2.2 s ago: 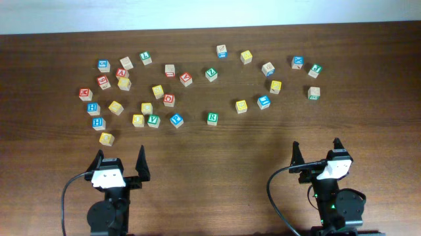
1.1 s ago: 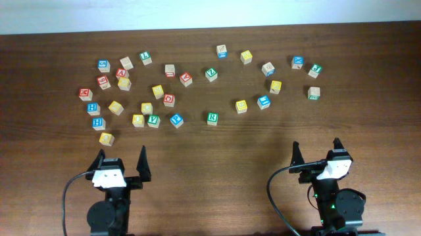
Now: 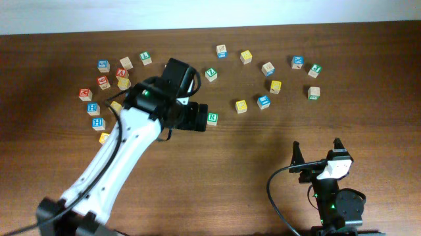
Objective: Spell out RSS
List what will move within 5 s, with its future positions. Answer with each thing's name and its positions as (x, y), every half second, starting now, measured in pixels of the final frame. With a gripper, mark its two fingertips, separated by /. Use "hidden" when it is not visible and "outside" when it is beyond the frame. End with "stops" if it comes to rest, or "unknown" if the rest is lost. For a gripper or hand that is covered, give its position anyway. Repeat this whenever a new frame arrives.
green R block: (212, 119) hidden hidden (207, 121) (189, 132) (187, 151) (192, 158) stops
robot's left gripper: (168, 116)/(202, 120) (198, 121)/(223, 124) (206, 118)/(220, 120) (212, 122)/(217, 122) (150, 107)/(156, 106) (187, 158)/(194, 158) (188, 160)/(194, 160) (146, 117)/(174, 109) (115, 90)/(146, 82) (149, 86)/(171, 80) (153, 95)/(165, 92)

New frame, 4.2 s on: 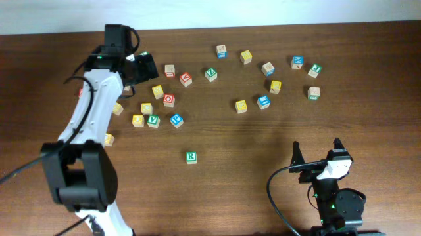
yellow S block: (158, 92) (158, 92) (158, 92) (174, 108) (215, 149) (217, 156) (209, 153) stops
robot's left gripper: (122, 78)/(151, 70) (150, 90)/(167, 85) (150, 95)/(159, 92) (153, 88)/(159, 86) (223, 146)/(229, 146) (203, 149)/(211, 149) (205, 155)/(212, 155) (204, 155)/(211, 155) (206, 154)/(217, 154) (187, 99)/(205, 95) (118, 121)/(150, 113)

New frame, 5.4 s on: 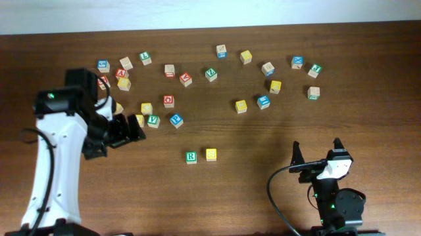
yellow S block: (116, 108) (116, 108) (116, 108) (116, 108) (116, 108) hidden hidden (139, 102) (145, 99) hidden hidden
robot's left gripper: (110, 152)/(142, 139) (107, 139)/(135, 120) (79, 162)/(98, 132) (110, 130)/(133, 109) (104, 111)/(123, 90) (111, 113)/(123, 99) (110, 111)/(118, 105) (128, 93)/(133, 89) (131, 83)/(147, 76) (140, 99)/(149, 96) (145, 91)/(151, 89)
robot's right gripper: (296, 142)/(330, 140) (296, 142)/(330, 140) (296, 142)/(330, 140) (299, 140)/(329, 142) (312, 138)/(342, 147) stops

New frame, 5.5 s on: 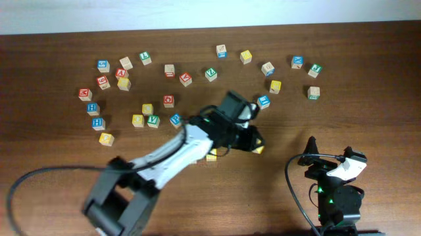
yellow S block: (258, 147) (262, 162) (260, 169) (261, 169) (262, 168) (264, 171) (266, 173) (266, 173) (269, 173) (265, 166) hidden
robot's left gripper: (255, 141)/(260, 142) (261, 159)/(267, 159) (236, 133)/(249, 135) (258, 169)/(258, 169) (262, 165)/(262, 165) (260, 156)/(260, 156) (258, 153)/(258, 153) (264, 168)/(264, 168) (264, 168)/(264, 168) (248, 155)/(248, 155) (236, 140)/(261, 153)

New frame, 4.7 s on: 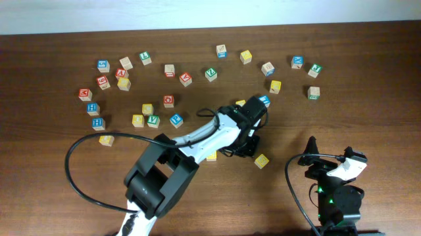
yellow S block: (262, 161) hidden hidden hidden (227, 148) (229, 153) stops
robot's left gripper: (246, 153)/(246, 153) (249, 145)/(269, 166) (257, 153)/(268, 166) (259, 159)/(265, 166) (230, 151)/(236, 152) (229, 160)/(235, 159) (226, 156)/(236, 155) (214, 125)/(230, 125) (130, 103)/(150, 99) (129, 153)/(157, 146) (158, 166)/(163, 165)

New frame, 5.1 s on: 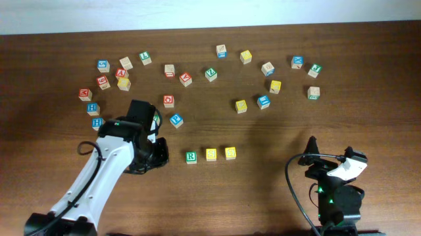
green R block: (191, 157) (191, 157) (191, 157) (191, 157) (194, 157) (199, 158) (203, 159) (203, 159) hidden hidden hidden
robot's left gripper: (159, 164)/(163, 163) (178, 155)/(178, 155) (174, 157)/(174, 157) (179, 162)/(179, 162) (187, 159)/(187, 159) (194, 157)/(194, 157) (194, 159)/(194, 159) (185, 170)/(185, 170) (200, 172)/(200, 172) (202, 168)/(202, 168) (203, 165)/(203, 165)
robot's right gripper: (312, 137)/(342, 146) (276, 155)/(294, 139) (256, 155)/(284, 153) (249, 146)/(249, 146) (235, 153)/(236, 153) (229, 155)/(229, 155) (228, 154)/(228, 154) (249, 139)/(249, 139) (257, 135)/(260, 135) stops

